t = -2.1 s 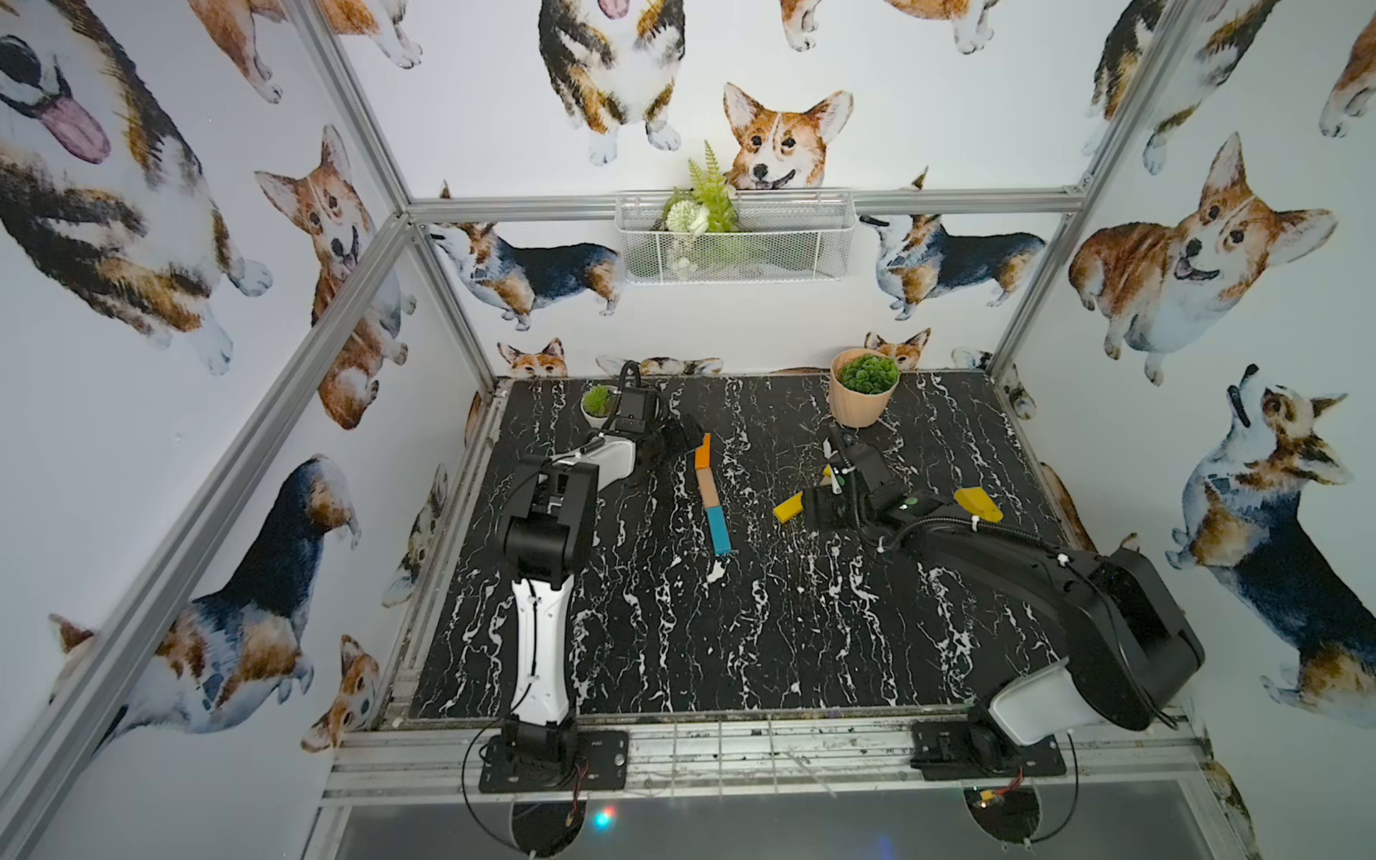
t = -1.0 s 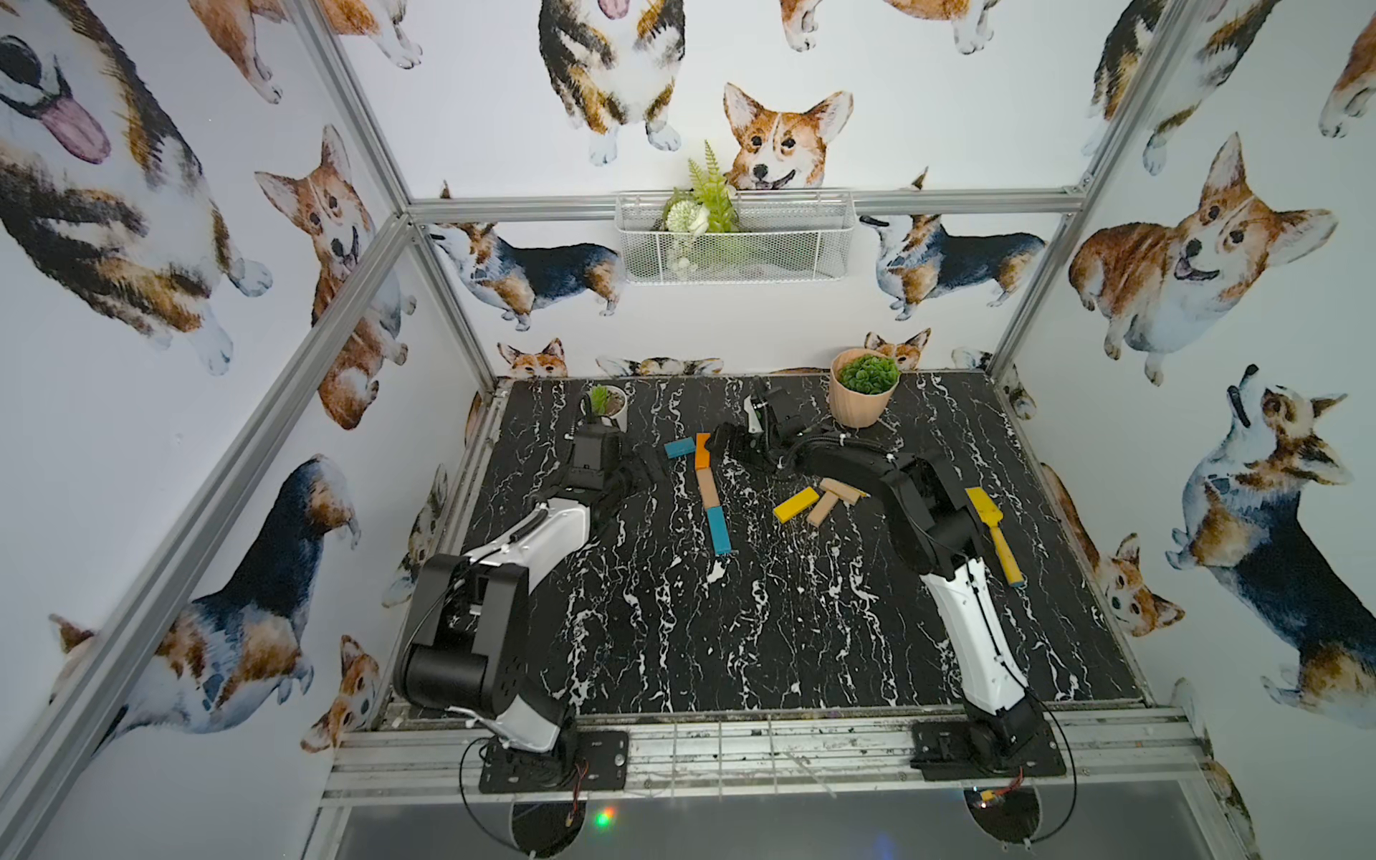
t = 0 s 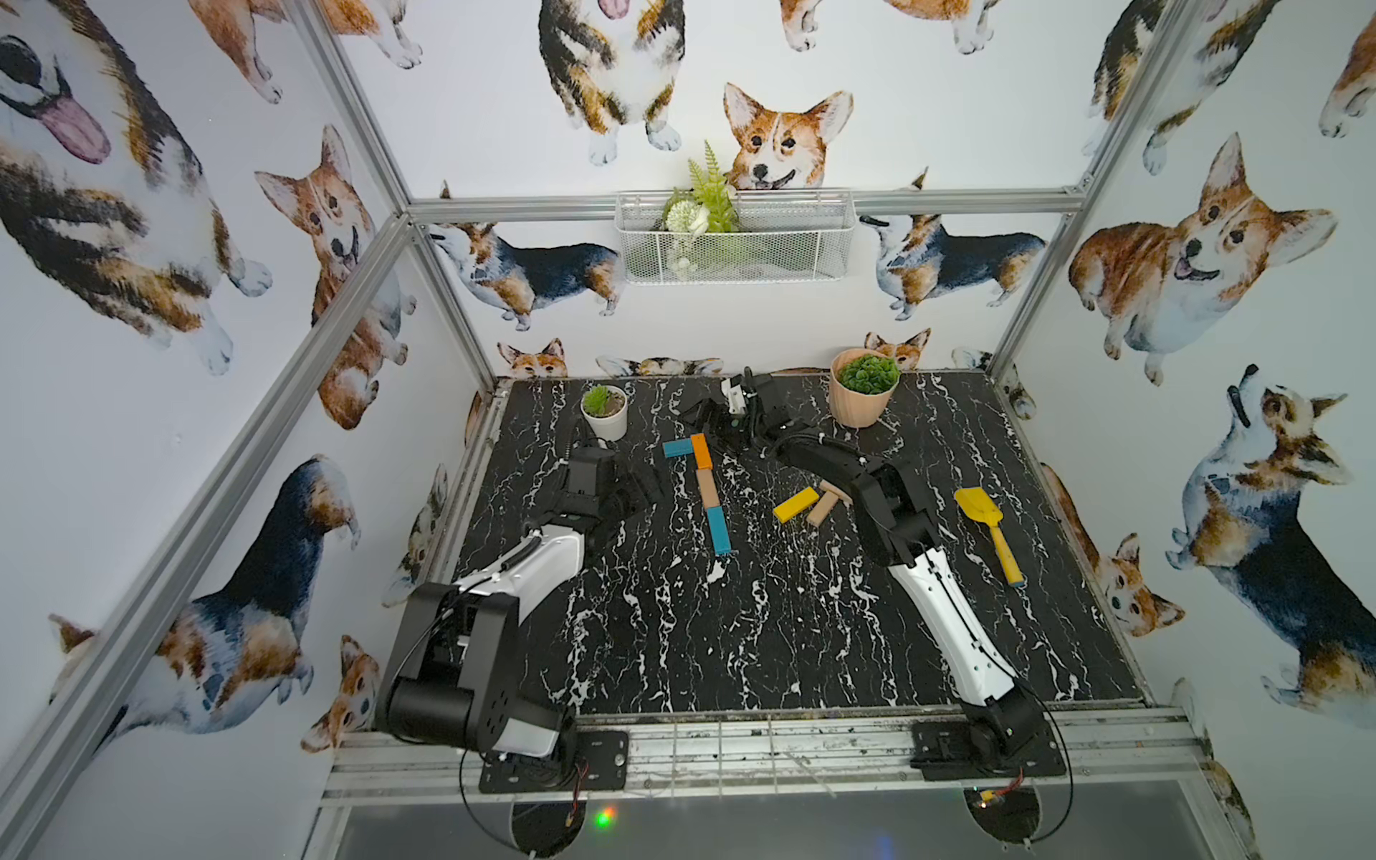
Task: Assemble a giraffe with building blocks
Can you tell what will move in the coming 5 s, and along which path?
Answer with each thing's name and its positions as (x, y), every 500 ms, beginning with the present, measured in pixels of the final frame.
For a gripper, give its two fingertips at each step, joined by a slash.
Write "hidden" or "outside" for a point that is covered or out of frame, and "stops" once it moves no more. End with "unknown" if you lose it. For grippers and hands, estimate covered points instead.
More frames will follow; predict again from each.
yellow block: (795, 503) (795, 503) (795, 503) (795, 503) (795, 503) (795, 503) (783, 513) (766, 522) (758, 530) stops
left gripper: (649, 473)/(656, 497) (662, 482)/(669, 505) (729, 497)/(731, 522) (767, 495)/(776, 517) (787, 496)/(801, 514) (789, 497)/(802, 512) (777, 507)/(786, 522) (759, 513)/(768, 530) (751, 523)/(760, 540) stops
right gripper: (690, 428)/(692, 408) (716, 415)/(720, 393) (843, 490)/(843, 460) (875, 517)/(878, 487) (892, 530)/(898, 499) stops

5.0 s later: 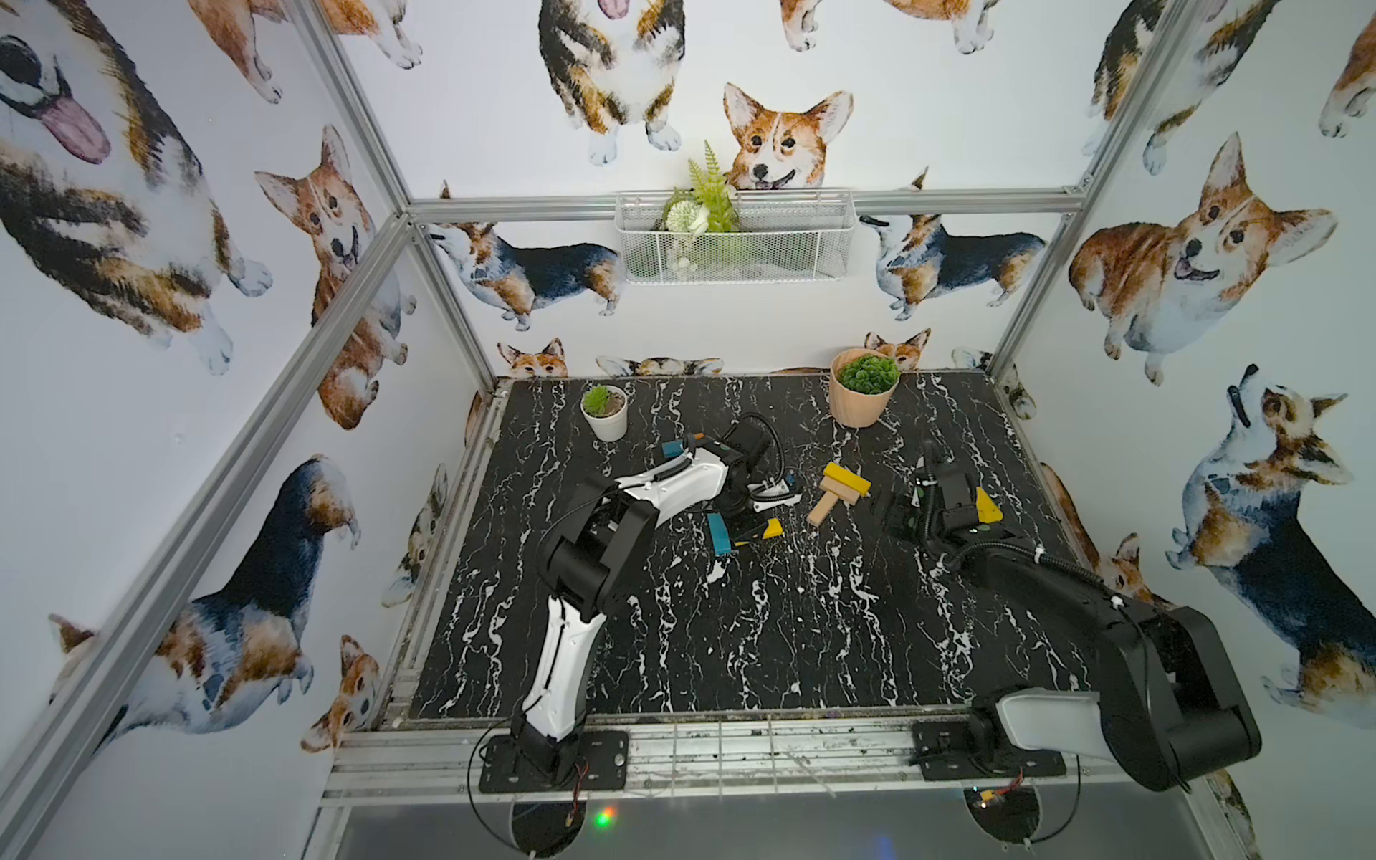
yellow block: (847, 479) (847, 479) (847, 479) (847, 479) (847, 479) (847, 479) (845, 479) (819, 462) stops
left gripper: (753, 525)/(761, 542) (744, 516)/(768, 527) (759, 467)/(783, 477) (731, 484)/(755, 488) (679, 462)/(705, 460) (671, 457)/(698, 455) (669, 456)/(697, 451) (699, 458)/(727, 456) (746, 456)/(770, 451) (780, 470)/(802, 460) (783, 482)/(808, 470)
right gripper: (886, 531)/(890, 501) (890, 529)/(897, 499) (907, 503)/(920, 477) (864, 464)/(877, 441) (841, 464)/(845, 441) (847, 478)/(854, 453) (832, 473)/(845, 449) (817, 441)/(830, 421) (858, 461)/(871, 440) (875, 487)/(890, 464) (867, 490)/(883, 466)

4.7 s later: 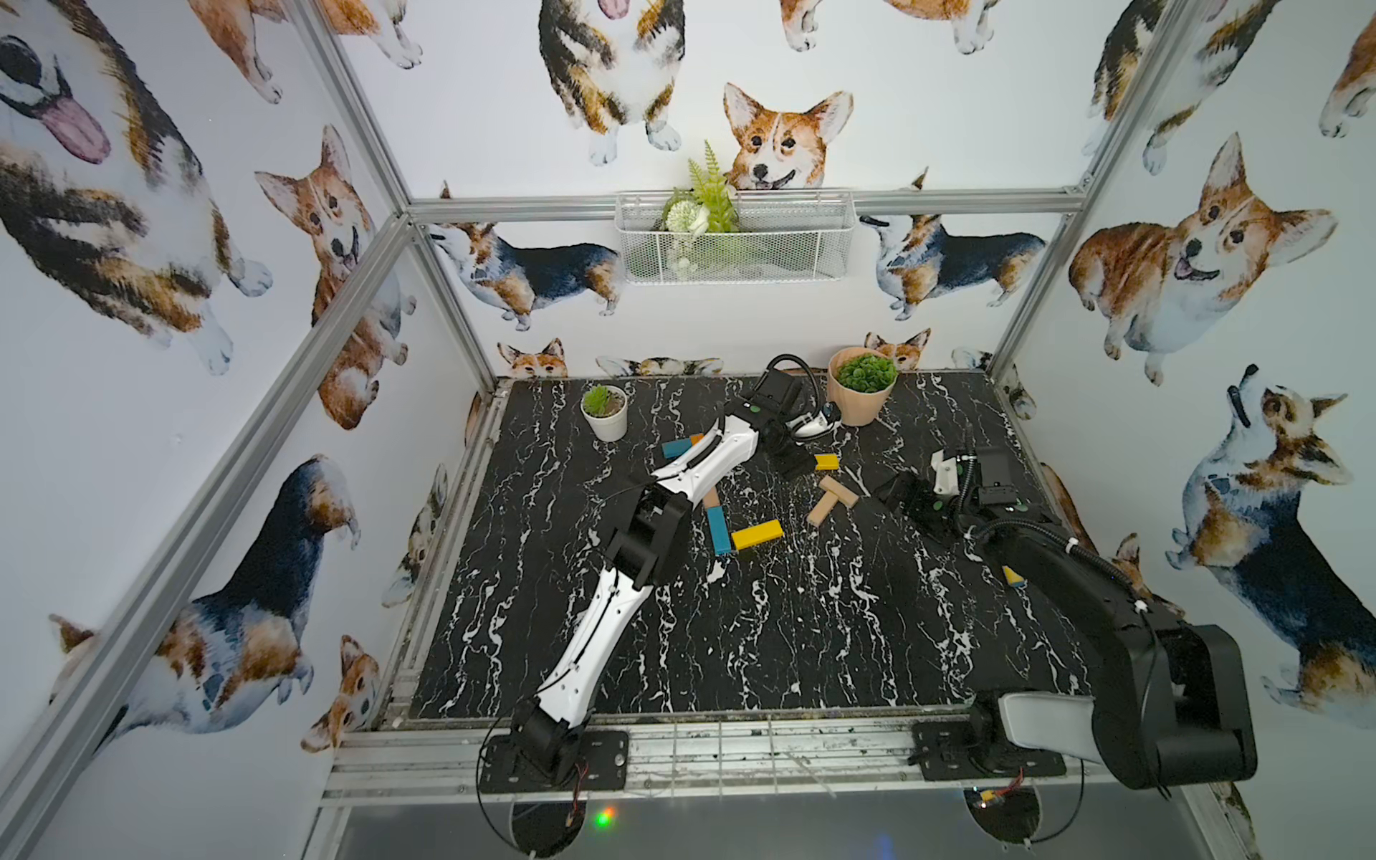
yellow block: (815, 460) (815, 460) (815, 460) (801, 463) (787, 466) (785, 468) (787, 470) (791, 473) (776, 439) (774, 445) (802, 471)
natural wooden block: (821, 507) (821, 507) (821, 507) (821, 507) (821, 507) (821, 507) (821, 507) (821, 507) hidden hidden (856, 482)
left gripper: (789, 479)/(813, 467) (778, 484)/(804, 473) (753, 475)/(776, 462) (762, 477)/(782, 462) (772, 479)/(788, 462) (777, 482)/(786, 462) (779, 485)/(783, 464) (780, 486)/(780, 467) (765, 458)/(763, 436) (761, 462)/(759, 443) (789, 488)/(785, 469)
right gripper: (875, 499)/(892, 475) (862, 484)/(877, 460) (815, 439)/(830, 419) (818, 439)/(832, 419) (821, 439)/(834, 419) (829, 456)/(843, 436) (824, 476)/(840, 455) (815, 492)/(832, 471) (785, 514)/(802, 492) (795, 482)/(813, 462) (841, 462)/(856, 441)

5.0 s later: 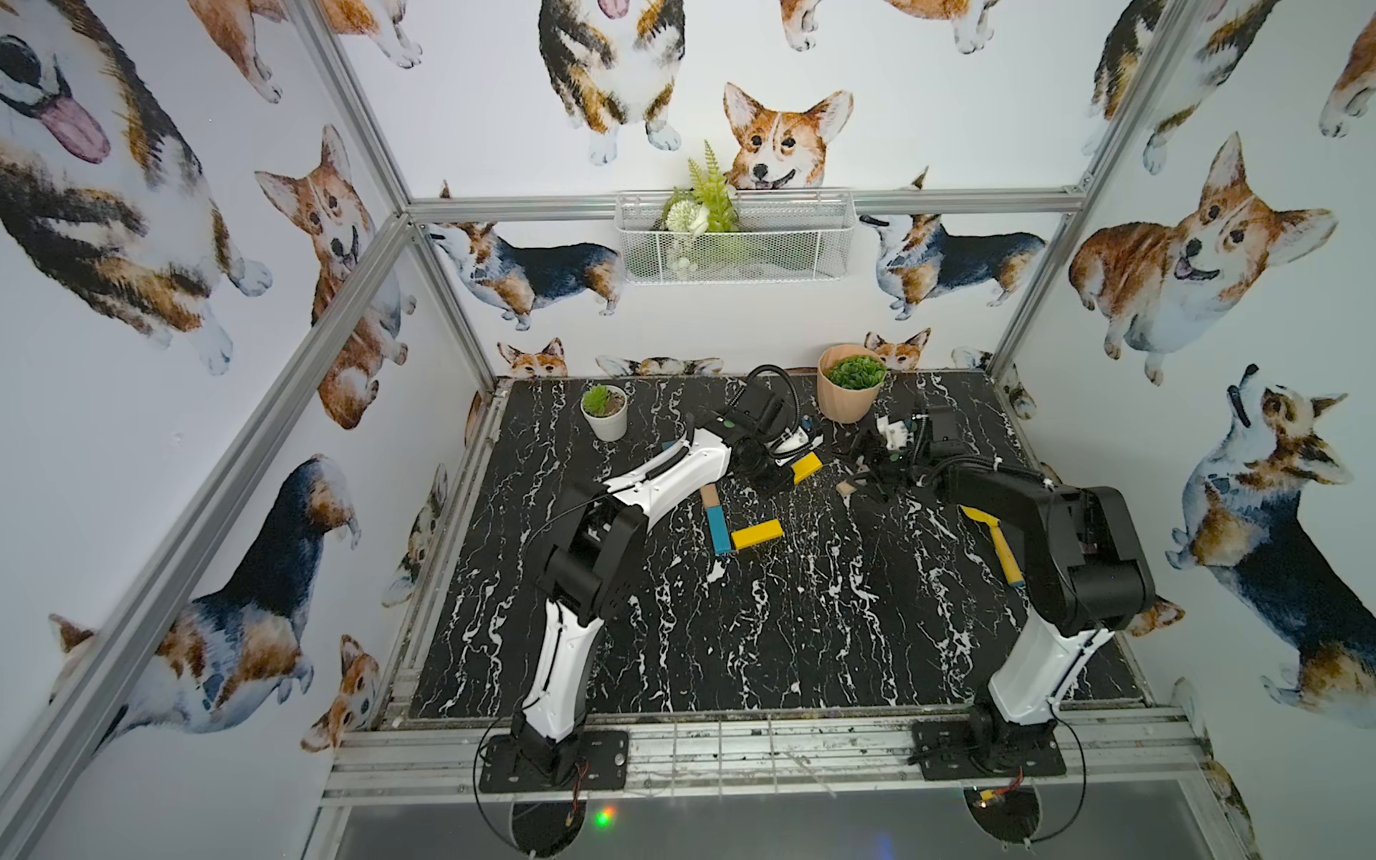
yellow block: (802, 471) (819, 507) (812, 516) (808, 518) stops
left gripper: (789, 488)/(785, 469) (806, 522)/(800, 503) (802, 529)/(795, 510) (799, 531)/(794, 508) (779, 528)/(780, 501) (683, 500)/(701, 490) (654, 516)/(669, 499) (659, 518)/(672, 500) (666, 523)/(678, 506) (672, 529)/(684, 512) (677, 534)/(688, 516)
right gripper: (841, 462)/(856, 441) (875, 454)/(892, 434) (879, 463)/(896, 443) (874, 465)/(891, 446) (861, 468)/(878, 449) (814, 467)/(829, 448) (802, 475)/(817, 454) (791, 483)/(806, 462) (809, 479)/(826, 470) (833, 473)/(853, 481) (850, 470)/(872, 488)

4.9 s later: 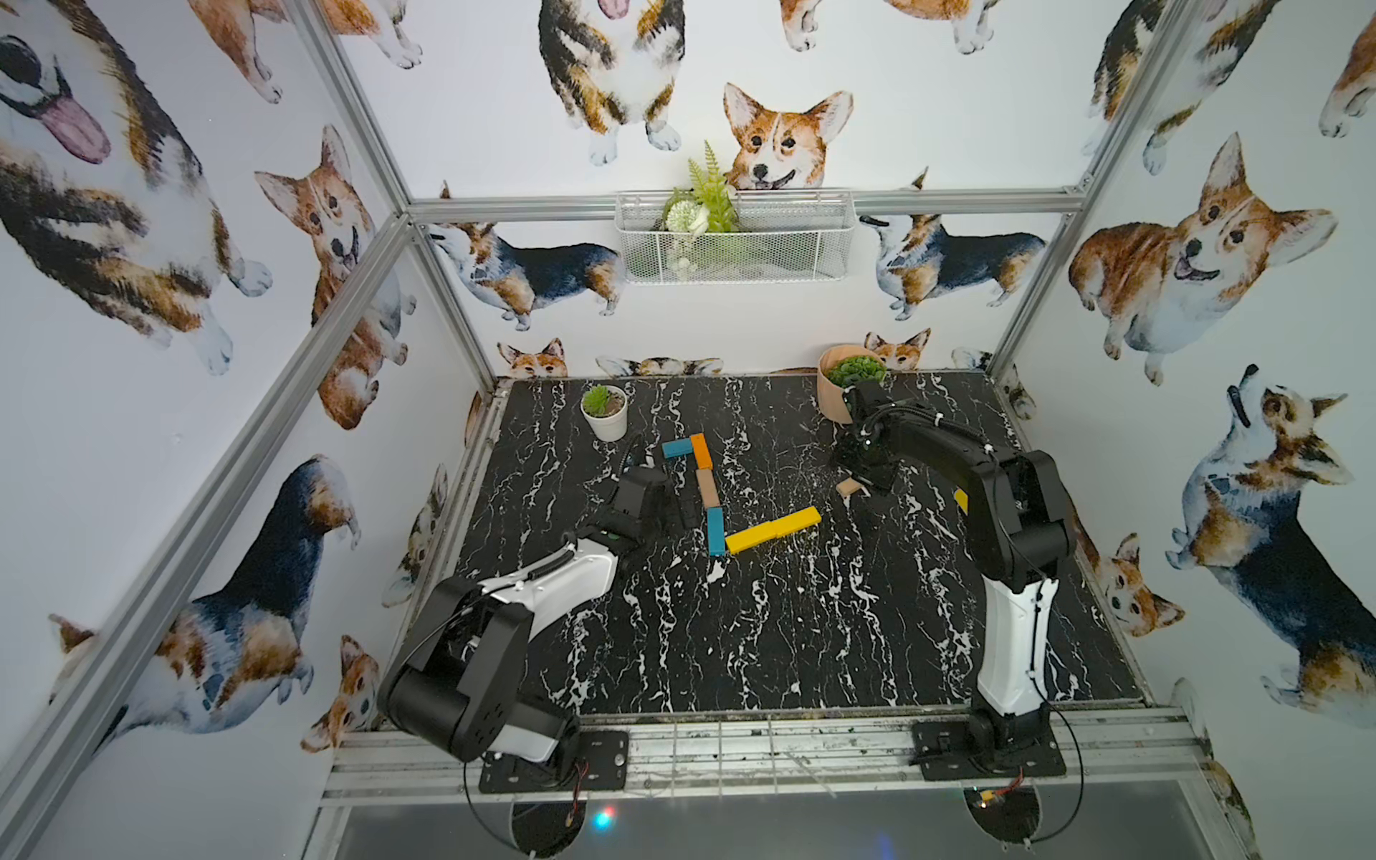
natural wooden block: (856, 482) (853, 486) (854, 492) (791, 557) (735, 572) (726, 579) stops
left gripper: (677, 533)/(688, 516) (677, 535)/(690, 518) (677, 535)/(690, 518) (673, 531)/(684, 514) (673, 531)/(684, 514) (673, 531)/(684, 514) (681, 533)/(690, 513) (701, 536)/(706, 510) (714, 535)/(716, 512) stops
right gripper: (851, 469)/(873, 488) (843, 475)/(868, 488) (843, 484)/(869, 492) (780, 550)/(806, 557) (725, 565)/(750, 570) (713, 572)/(739, 574) (744, 553)/(770, 555) (831, 499)/(857, 503) (869, 462)/(894, 464) (865, 464)/(887, 461) (849, 473)/(872, 469)

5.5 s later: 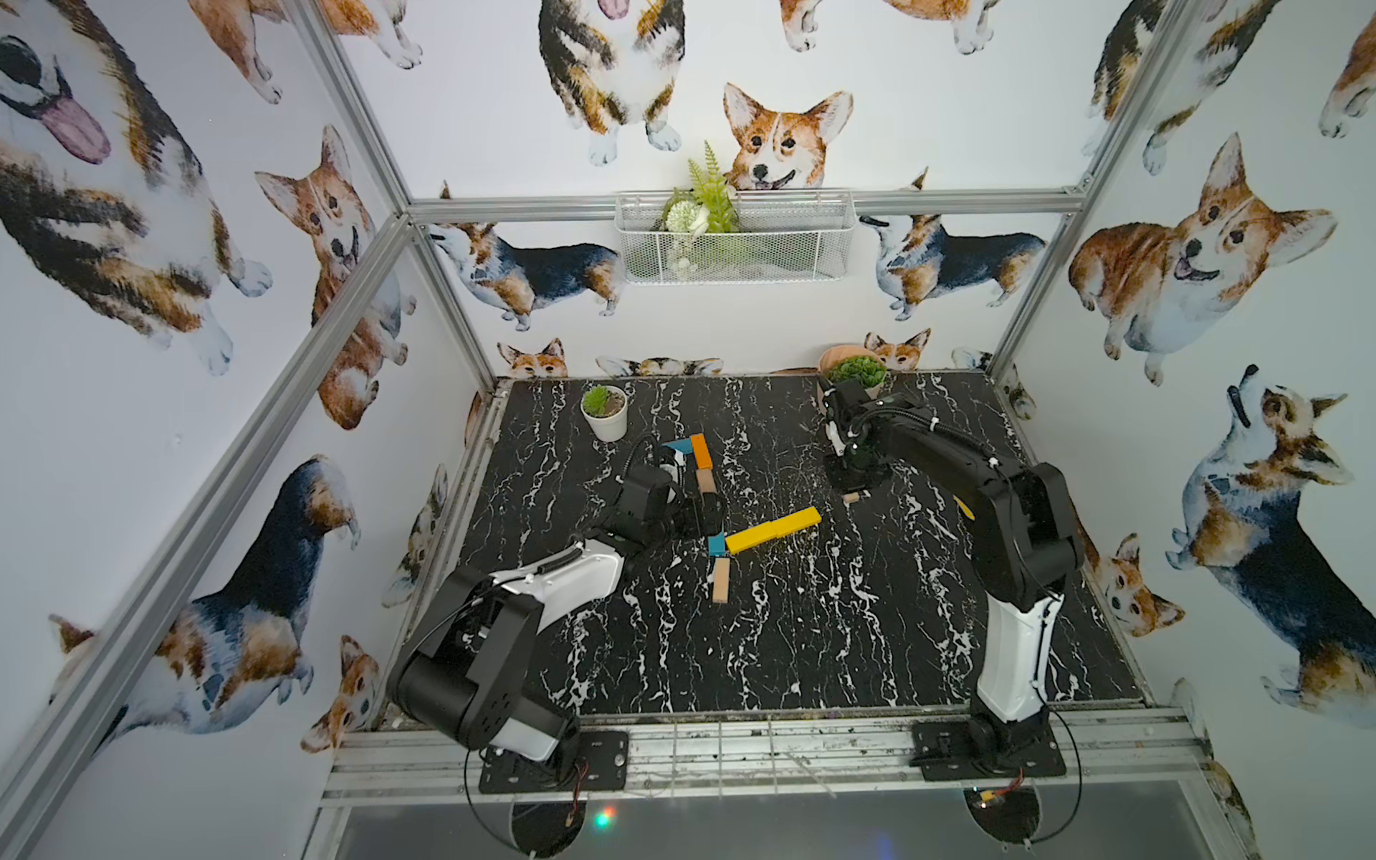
natural wooden block: (847, 488) (838, 571) (825, 564) (822, 554) stops
left gripper: (716, 535)/(718, 512) (716, 535)/(718, 512) (716, 535)/(718, 512) (716, 535)/(718, 512) (716, 535)/(718, 512) (716, 533)/(716, 510) (719, 535)/(721, 510) (726, 544)/(733, 517) (734, 549)/(742, 523) stops
right gripper: (834, 486)/(860, 479) (826, 571)/(851, 564) (814, 564)/(838, 558) (811, 554)/(834, 548) (811, 551)/(834, 544) (805, 536)/(834, 531) (831, 504)/(838, 481) stops

